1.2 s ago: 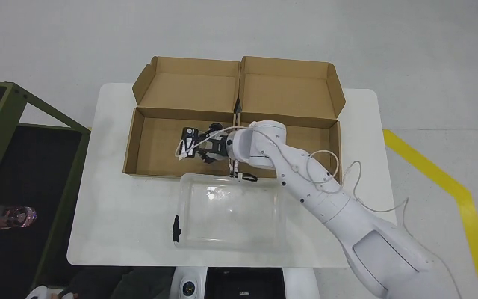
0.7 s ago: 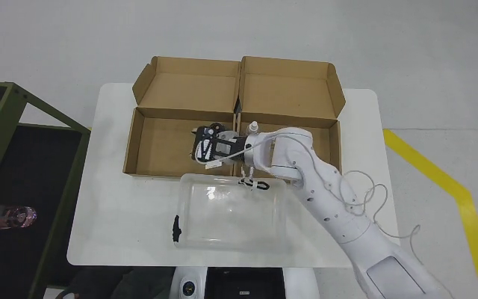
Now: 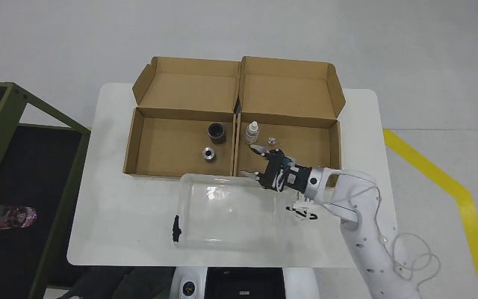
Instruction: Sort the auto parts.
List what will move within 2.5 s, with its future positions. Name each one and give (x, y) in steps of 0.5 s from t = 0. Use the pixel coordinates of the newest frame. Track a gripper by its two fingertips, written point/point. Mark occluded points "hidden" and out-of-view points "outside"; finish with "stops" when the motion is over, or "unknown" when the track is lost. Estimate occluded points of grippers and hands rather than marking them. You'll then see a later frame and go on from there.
robot's right gripper: (240, 173)/(250, 147) (285, 167)/(305, 140) (322, 162)/(355, 135) (328, 177)/(369, 145) stops

